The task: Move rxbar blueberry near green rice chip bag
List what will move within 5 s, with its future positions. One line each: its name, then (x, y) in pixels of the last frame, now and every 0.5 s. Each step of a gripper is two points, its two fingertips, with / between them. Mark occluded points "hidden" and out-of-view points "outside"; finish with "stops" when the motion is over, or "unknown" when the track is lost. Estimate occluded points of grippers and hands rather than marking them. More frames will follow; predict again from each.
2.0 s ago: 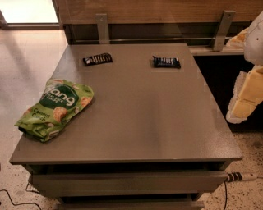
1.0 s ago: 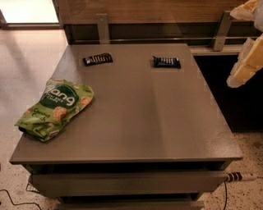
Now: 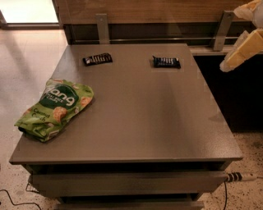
robot gripper with yellow fingers: (224, 68)/(235, 11) (219, 69)/(234, 19) (216, 66)/(231, 20) (205, 67)/(221, 25) (190, 69)/(205, 33) (181, 70)/(197, 38) (172, 71)/(189, 44) (170, 71)/(187, 46) (168, 71)/(185, 48) (166, 72)/(183, 50) (164, 72)/(181, 50)

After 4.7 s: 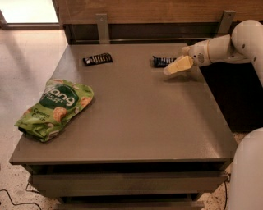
blue rxbar blueberry bar: (166, 62) (166, 62) (166, 62) (165, 63) (162, 63) (163, 62) (163, 61) (163, 57) (165, 54) (164, 56) (156, 66)
robot gripper with yellow fingers: (166, 72)/(182, 50) (163, 73)/(180, 51) (160, 72)/(176, 53) (159, 71)/(171, 55) (159, 67)/(167, 57) (161, 64)/(165, 58) (160, 63)/(165, 57) (161, 58)/(165, 52) (163, 55)/(166, 48) (162, 58)/(166, 48) (154, 69)/(158, 58)

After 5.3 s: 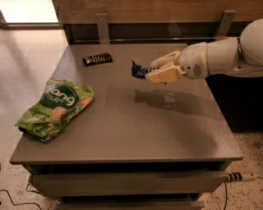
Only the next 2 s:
blue rxbar blueberry bar: (149, 73) (119, 84) (89, 98) (88, 96) (87, 95)
robot gripper with yellow fingers: (147, 77)/(152, 66) (116, 88)/(123, 76) (86, 100)/(96, 87) (85, 99)/(95, 86) (83, 98)/(94, 85)

